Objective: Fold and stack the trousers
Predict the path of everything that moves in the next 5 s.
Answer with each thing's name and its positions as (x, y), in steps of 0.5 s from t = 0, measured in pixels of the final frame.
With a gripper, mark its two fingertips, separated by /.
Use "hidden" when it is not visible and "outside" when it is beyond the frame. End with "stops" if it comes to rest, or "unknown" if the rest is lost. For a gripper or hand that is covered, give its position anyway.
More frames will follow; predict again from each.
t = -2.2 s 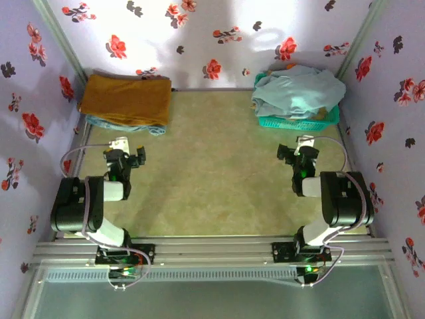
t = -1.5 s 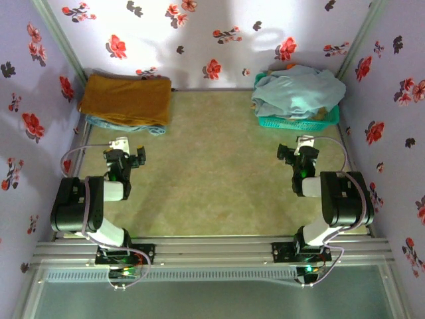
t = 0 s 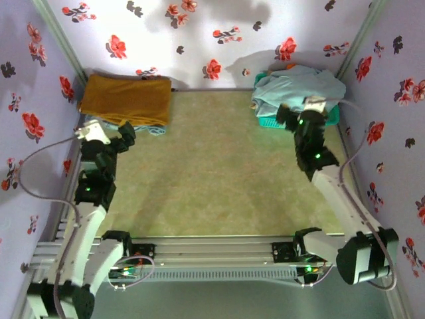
light blue trousers: (297, 92) (297, 92) (297, 92) (289, 85) (266, 106) (240, 135) (231, 143) (235, 138) (239, 133) (226, 144) (214, 154)
robot's left gripper: (98, 131)/(123, 122) (105, 157)/(121, 142) (127, 155)/(142, 143) (128, 148)/(142, 138) (123, 141)/(136, 131) (119, 152)/(135, 138) (162, 187)/(183, 182) (187, 194)/(189, 194) (155, 160)/(156, 160) (134, 162)/(135, 162) (128, 165)/(130, 165)
robot's right gripper: (288, 106)/(314, 113) (296, 106)/(317, 120) (297, 97)/(303, 102) (294, 84)/(294, 85) (249, 93)/(250, 93) (209, 124)/(228, 125) (277, 143)/(294, 155) (277, 145)/(277, 145) (297, 125)/(297, 126) (292, 120)/(292, 120) (232, 100)/(234, 101)

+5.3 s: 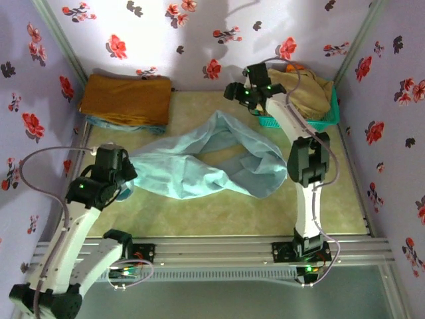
light blue trousers: (206, 161) (205, 162) (203, 160) (205, 154) (210, 147) (215, 140) (214, 140) stops
robot's left gripper: (124, 167)/(126, 166) (127, 165)/(129, 164) (126, 164)/(127, 163) (115, 148)/(117, 147) (120, 163)/(121, 162) (99, 145)/(103, 138) (113, 158)/(124, 139) (125, 174)/(133, 160) (124, 163)/(126, 159) (122, 158)/(122, 157) (125, 168)/(132, 156)
robot's right gripper: (226, 94)/(240, 101) (267, 153)/(286, 162) (278, 175)/(278, 175) (310, 131)/(310, 131) (305, 124)/(306, 124) (267, 72)/(275, 78) (261, 121)/(275, 130) (266, 160)/(277, 175) (267, 163)/(273, 179) (270, 168)/(271, 169) (276, 153)/(276, 153)

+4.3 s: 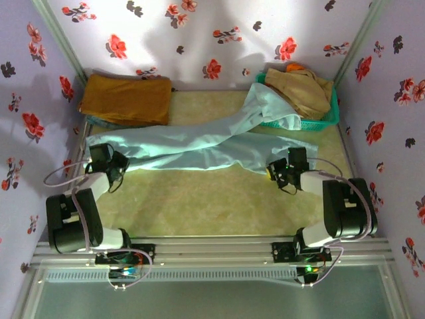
light blue trousers: (209, 141) (211, 140) (210, 137) (210, 135) (209, 135) (205, 163) stops
robot's left gripper: (125, 161)/(125, 161) (118, 155)/(121, 149) (133, 178)/(140, 166) (121, 145)/(121, 144) (118, 141)/(119, 141) (117, 164)/(132, 150) (126, 166)/(137, 152) (135, 189)/(139, 181) (129, 187)/(135, 177) (124, 137)/(132, 121) (130, 125)/(131, 123)
robot's right gripper: (268, 171)/(268, 171) (279, 145)/(279, 145) (276, 155)/(276, 155) (284, 135)/(284, 135) (292, 127)/(292, 127) (300, 149)/(313, 161) (270, 147)/(282, 157) (258, 174)/(268, 184) (269, 165)/(280, 177) (264, 121)/(275, 133) (252, 124)/(261, 135)

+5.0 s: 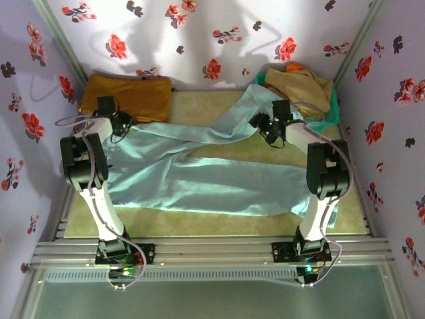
light blue trousers: (207, 164) (207, 162) (206, 159) (205, 159) (205, 162) (206, 156) (206, 155) (206, 155) (207, 153) (208, 152) (211, 149)
robot's left gripper: (130, 125)/(131, 123) (127, 117)/(127, 117) (116, 96)/(116, 96) (108, 109)/(109, 109) (106, 144)/(106, 144) (125, 100)/(127, 97) (121, 132)/(133, 115) (110, 188)/(114, 175) (112, 174)/(112, 174) (114, 162)/(114, 162) (114, 152)/(114, 151)
robot's right gripper: (252, 124)/(261, 135) (256, 118)/(256, 119) (274, 96)/(275, 96) (283, 106)/(283, 107) (301, 141)/(302, 141) (284, 107)/(291, 111) (260, 121)/(273, 126) (205, 175)/(218, 174) (216, 198)/(229, 194) (224, 201)/(227, 200) (229, 184)/(229, 184)

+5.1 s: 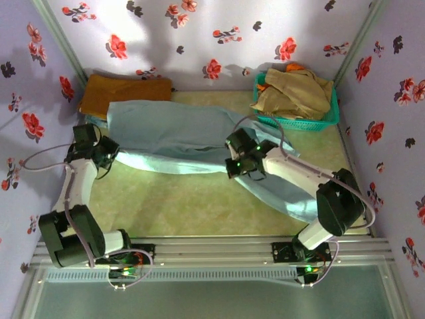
light blue trousers: (212, 146) (212, 147) (212, 147) (212, 146) (212, 145) (210, 151) (206, 162) (204, 166) stops
robot's left gripper: (115, 150)/(115, 150) (109, 149)/(118, 129) (102, 169)/(105, 159) (109, 151)/(113, 140) (110, 142)/(111, 142) (95, 147)/(95, 147) (85, 175)/(87, 162) (118, 174)/(125, 162) (132, 185)/(137, 177) (135, 185)/(138, 179) (136, 182)/(136, 182)
robot's right gripper: (232, 171)/(232, 171) (231, 154)/(232, 154) (227, 154)/(228, 154) (226, 156)/(227, 156) (226, 156)/(227, 156) (225, 174)/(226, 174) (224, 210)/(232, 208) (219, 193)/(231, 190) (226, 183)/(239, 182) stops

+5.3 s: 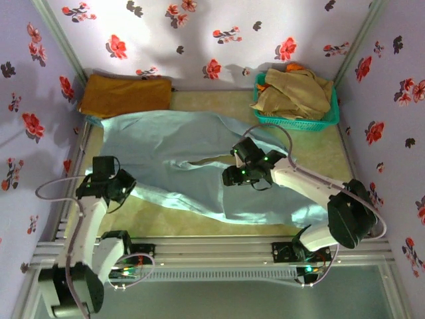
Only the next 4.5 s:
light blue trousers: (203, 166) (200, 168) (200, 169) (199, 168) (199, 172) (198, 178) (198, 184) stops
robot's left gripper: (132, 185)/(133, 184) (122, 215)/(131, 200) (145, 181)/(152, 171) (141, 184)/(146, 175) (136, 195)/(141, 186) (146, 170)/(146, 170) (136, 200)/(136, 200) (151, 158)/(151, 158) (158, 165)/(158, 165) (159, 166)/(159, 166)
robot's right gripper: (227, 180)/(238, 179) (225, 180)/(237, 179) (263, 182)/(265, 183) (277, 174)/(279, 176) (264, 159)/(267, 161) (231, 172)/(232, 172) (233, 188)/(234, 188) (283, 150)/(294, 158) (285, 154)/(292, 159) (286, 153)/(287, 154)

